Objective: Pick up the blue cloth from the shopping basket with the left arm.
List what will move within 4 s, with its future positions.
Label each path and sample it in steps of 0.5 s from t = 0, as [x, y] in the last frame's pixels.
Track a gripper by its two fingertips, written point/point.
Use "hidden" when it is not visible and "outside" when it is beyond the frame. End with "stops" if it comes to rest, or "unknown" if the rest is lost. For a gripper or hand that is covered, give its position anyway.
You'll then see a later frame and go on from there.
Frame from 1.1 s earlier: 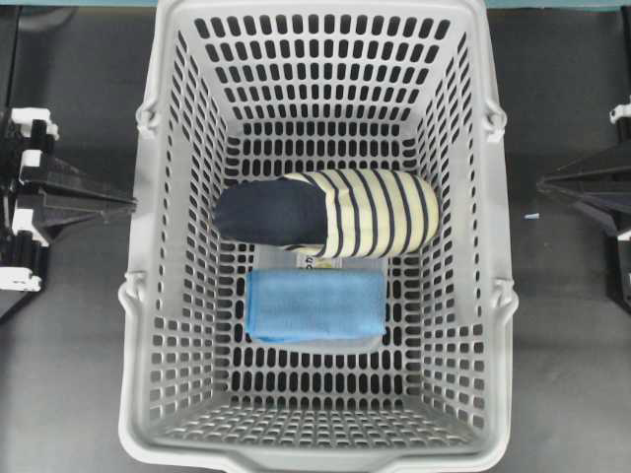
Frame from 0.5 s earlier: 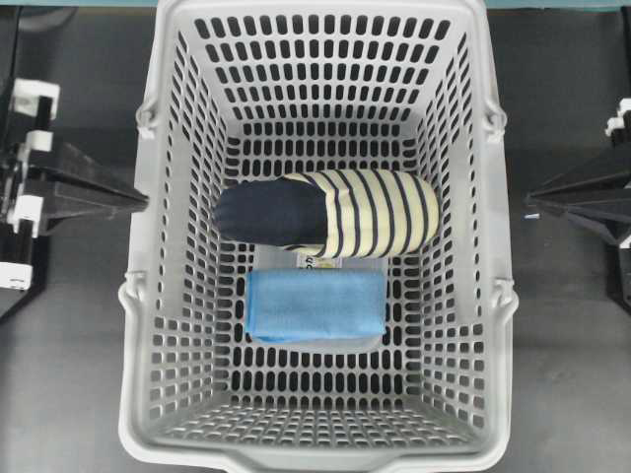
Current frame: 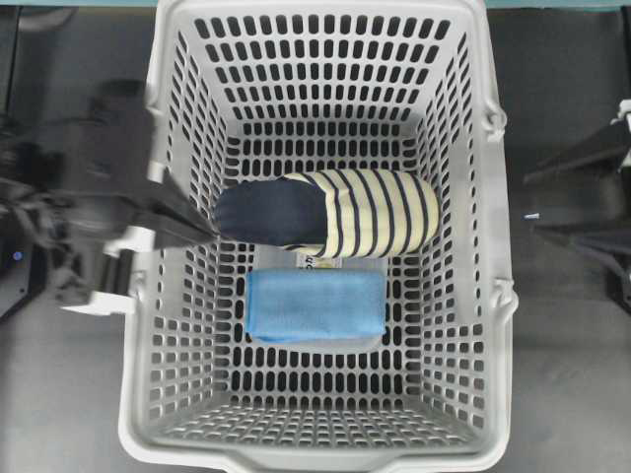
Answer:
blue cloth: [315, 305] [315, 305] [315, 305] [315, 305] [315, 306] [311, 297] [306, 275] [308, 260] [309, 245]
robot's left gripper: [241, 230]/[240, 238] [315, 238]/[310, 301] [351, 275]/[344, 352] [346, 287]/[341, 356] [336, 301]/[334, 334] [353, 302]/[352, 319] [342, 239]/[341, 260] [341, 234]/[341, 255] [342, 230]/[341, 252]
robot's right gripper: [559, 234]/[550, 158] [567, 235]/[555, 147] [567, 234]/[556, 146] [567, 234]/[556, 146] [567, 236]/[555, 149] [579, 234]/[565, 147] stops

